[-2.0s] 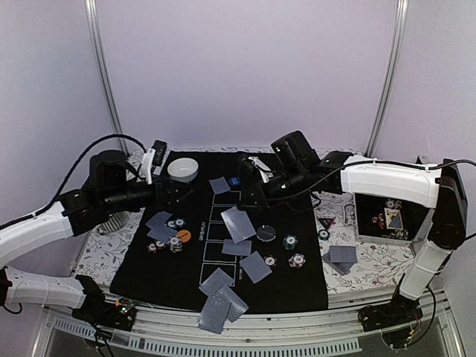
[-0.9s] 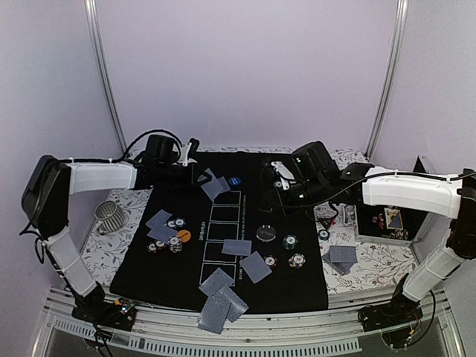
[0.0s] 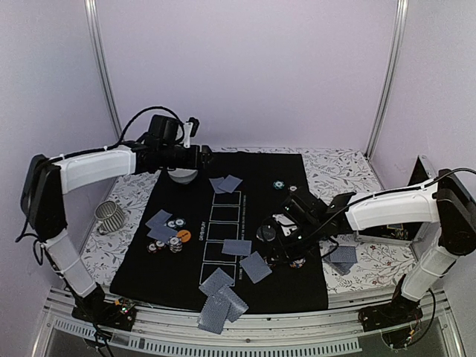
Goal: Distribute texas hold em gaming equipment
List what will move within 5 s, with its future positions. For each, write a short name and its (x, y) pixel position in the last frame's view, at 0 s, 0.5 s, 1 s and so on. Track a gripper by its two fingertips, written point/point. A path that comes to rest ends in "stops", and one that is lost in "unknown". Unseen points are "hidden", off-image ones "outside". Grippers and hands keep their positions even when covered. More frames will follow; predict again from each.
blue-backed diamonds card: (216, 283) (216, 283) (216, 283) (216, 283) (216, 283) (217, 283) (217, 283) (217, 283) (217, 283) (217, 277) (218, 269)
left gripper: (213, 152)/(210, 161) (208, 234)/(202, 244) (212, 249)/(204, 257) (216, 263)/(207, 270) (220, 276)/(210, 282) (221, 277)/(211, 282) (221, 275)/(210, 280) (220, 274)/(209, 280) (215, 280)/(209, 285) (212, 278)/(209, 282) (211, 271)/(208, 274)
right gripper: (269, 257)/(274, 263) (266, 266)/(269, 271) (264, 267)/(267, 272) (263, 267)/(265, 273) (262, 268)/(264, 274) (262, 261)/(266, 268) (262, 250)/(269, 259) (261, 258)/(266, 266) (246, 287)/(250, 293) (240, 296)/(243, 301) (241, 291)/(244, 295)

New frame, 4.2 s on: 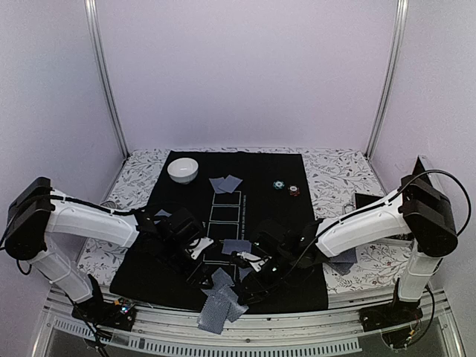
blue-backed diamonds card: (217, 283) (218, 275) (218, 266) (215, 270) (212, 273) (213, 279) stops
blue-backed spades card: (231, 303) (231, 298) (231, 293) (252, 265) (274, 237) (276, 235) (258, 238) (237, 257) (233, 263) (232, 265) (232, 267)
blue-backed playing card: (231, 303) (231, 298) (231, 293) (252, 265) (274, 237) (276, 235) (258, 238) (238, 258) (234, 264) (234, 267) (235, 269)
left gripper: (213, 283)/(209, 287) (212, 276)/(208, 279) (211, 268)/(208, 271) (210, 272)/(209, 276) (210, 276)/(210, 281) (209, 279)/(204, 287) (218, 271)/(210, 291) (224, 229)/(228, 254) (224, 229)/(228, 248) (222, 241)/(224, 252) (221, 252)/(220, 255)
right gripper: (239, 299)/(242, 304) (240, 294)/(243, 299) (242, 289)/(244, 293) (262, 264)/(264, 267) (283, 238)/(285, 241) (285, 236)/(287, 239) (269, 238)/(270, 241) (249, 255)/(251, 258) (246, 260)/(248, 264) (246, 262)/(248, 266) (246, 264)/(249, 268)

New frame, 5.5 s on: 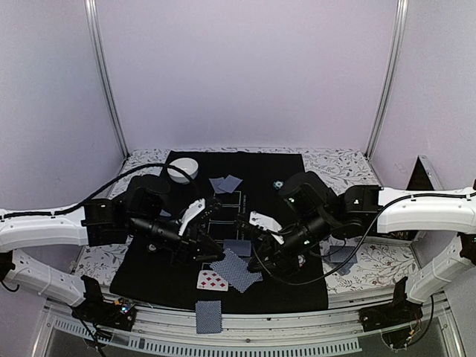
blue-backed playing card: (237, 248) (237, 248) (237, 248) (237, 248) (237, 248) (240, 248) (244, 251) (248, 255) stops
blue-backed spades card: (234, 269) (236, 264) (226, 252) (205, 216) (207, 239) (214, 245) (219, 246) (224, 237) (223, 214) (222, 199) (225, 206)
blue-backed playing card: (237, 271) (247, 269) (265, 287) stops
left gripper: (225, 254)/(223, 258) (224, 255)/(223, 259) (220, 245)/(218, 248) (199, 212)/(197, 215) (201, 235)/(199, 238) (208, 239)/(206, 242) (213, 240)/(211, 243) (217, 231)/(215, 234) (209, 209)/(208, 212) (204, 197)/(204, 200) (207, 199)/(207, 206)
right gripper: (248, 267)/(251, 271) (258, 262)/(261, 267) (269, 269)/(275, 278) (253, 223)/(263, 232) (249, 233)/(257, 238) (244, 239)/(249, 243) (249, 237)/(253, 241) (255, 224)/(260, 230) (247, 209)/(247, 218) (237, 204)/(235, 209) (238, 210)/(239, 213)

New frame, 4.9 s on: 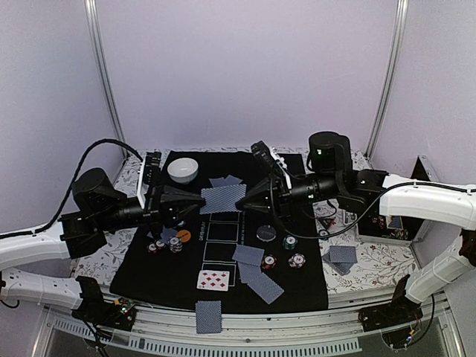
blue-backed spades card: (223, 199) (229, 227) (232, 239) (230, 237) (226, 234) (222, 231) hidden (217, 251) stops
left gripper: (205, 200)/(205, 203) (214, 197)/(212, 215) (223, 209)/(221, 233) (228, 218)/(228, 238) (226, 223)/(225, 235) (216, 239)/(214, 243) (215, 250)/(212, 253) (216, 246)/(209, 258) (222, 245)/(208, 257) (218, 271)/(200, 279) (208, 299)/(193, 306)
right gripper: (237, 203)/(237, 207) (244, 229)/(245, 233) (246, 240)/(247, 243) (243, 238)/(245, 242) (250, 232)/(253, 238) (261, 225)/(268, 232) (265, 226)/(272, 231) (267, 227)/(274, 231) (266, 227)/(273, 231) (261, 225)/(268, 230) (257, 251)/(263, 257)

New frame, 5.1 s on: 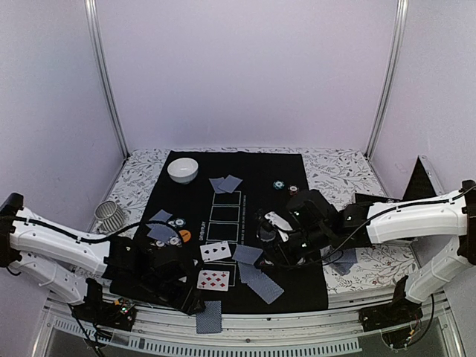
blue-backed playing card: (248, 255) (246, 259) (242, 261) (240, 261) (244, 258) (248, 255) stops
blue-backed hearts card: (208, 317) (208, 317) (210, 317) (212, 317) (216, 305) (224, 283) (224, 276) (228, 272) (242, 262) hidden (219, 229)
blue-backed playing card: (208, 317) (208, 317) (210, 317) (216, 320) (222, 309) (233, 286) (237, 279) (242, 278) (264, 275) (270, 270) (274, 261)
left gripper: (205, 306)/(192, 314) (207, 308)/(194, 315) (210, 307)/(197, 315) (207, 305)/(193, 312) (209, 296)/(198, 304) (218, 283)/(208, 291) (221, 274)/(213, 282) (225, 276)/(222, 280) (233, 268)/(231, 271) (220, 239)/(218, 242) (218, 227)/(215, 231)
right gripper: (256, 262)/(262, 268) (235, 288)/(238, 296) (220, 304)/(221, 310) (219, 306)/(220, 310) (222, 294)/(224, 297) (233, 272)/(235, 276) (238, 265)/(240, 269) (242, 264)/(244, 268) (263, 263)/(265, 266) (274, 257)/(276, 261) (281, 247)/(283, 250)

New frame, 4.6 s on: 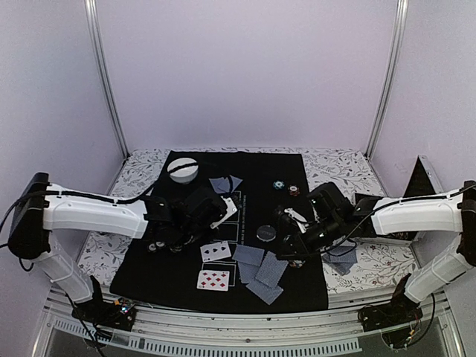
blue-backed playing card: (271, 269) (275, 258) (274, 241) (270, 219) (265, 193) (264, 184) (259, 179) (255, 175) (250, 170) (233, 174) (218, 197)
left gripper: (216, 231)/(213, 234) (219, 226)/(216, 230) (220, 218)/(212, 231) (225, 206)/(214, 226) (225, 179)/(236, 202) (227, 179)/(241, 195) (232, 176)/(242, 188) (238, 173)/(242, 180) (242, 170)/(242, 173) (228, 172)/(228, 175) (215, 193)/(214, 196)
right gripper: (277, 255)/(279, 259) (282, 243)/(284, 247) (282, 227)/(284, 231) (280, 206)/(281, 209) (275, 181)/(276, 184) (274, 173)/(275, 176) (271, 169)/(272, 172) (269, 165)/(269, 169) (266, 162)/(266, 166) (271, 169)/(273, 177) (282, 174)/(288, 188)

